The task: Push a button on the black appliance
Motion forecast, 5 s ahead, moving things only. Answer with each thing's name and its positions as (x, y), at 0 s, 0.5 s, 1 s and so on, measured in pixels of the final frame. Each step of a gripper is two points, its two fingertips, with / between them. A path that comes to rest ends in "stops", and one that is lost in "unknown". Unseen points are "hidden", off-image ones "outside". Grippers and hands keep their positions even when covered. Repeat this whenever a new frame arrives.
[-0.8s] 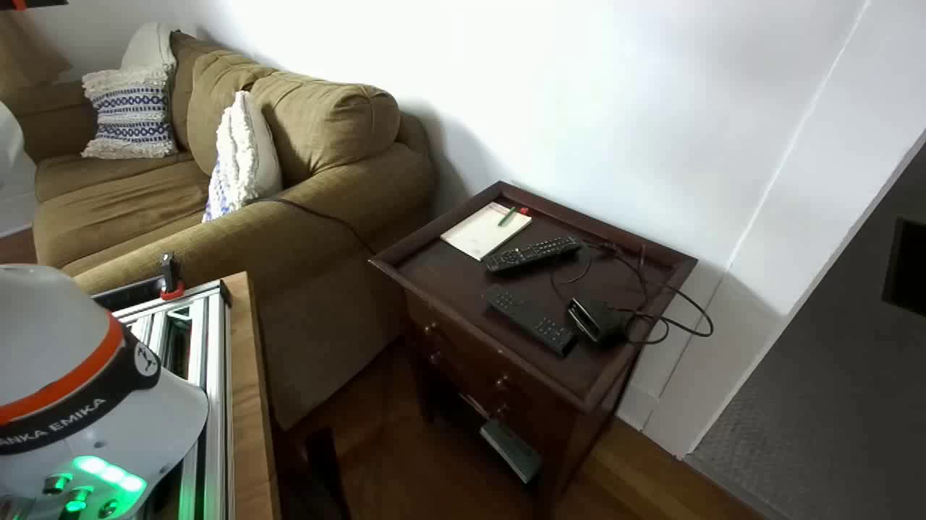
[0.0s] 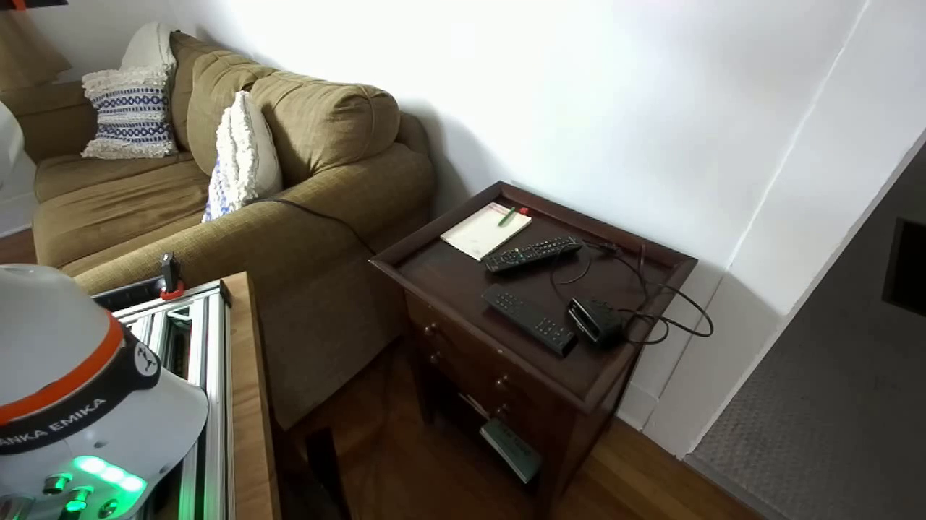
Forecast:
gripper: outside outside (610, 11)/(547, 11) (591, 109)/(546, 90) (607, 191)/(575, 156) (601, 249)/(570, 213) (600, 255)/(569, 219) (595, 253)/(565, 217) (601, 266)/(585, 244) (612, 277)/(611, 276) (615, 292)/(615, 292)

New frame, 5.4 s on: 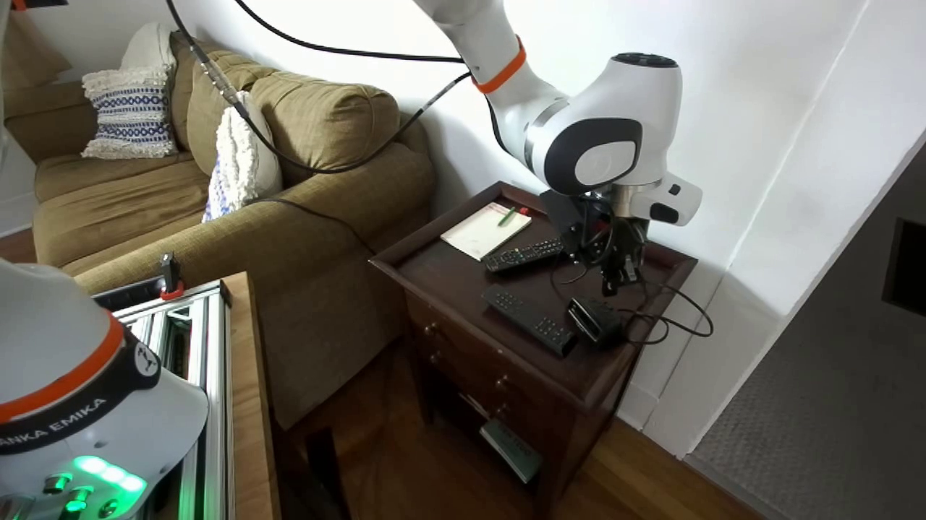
gripper: (610, 295)/(610, 294) (610, 291)/(610, 290) (610, 292)/(610, 291) (608, 297)/(607, 296) (606, 301)/(606, 301) (603, 299)/(603, 299) (602, 301)/(602, 301) (603, 303)/(603, 303) (603, 303)/(603, 303) (623, 278)/(622, 276) (607, 261)/(596, 239)

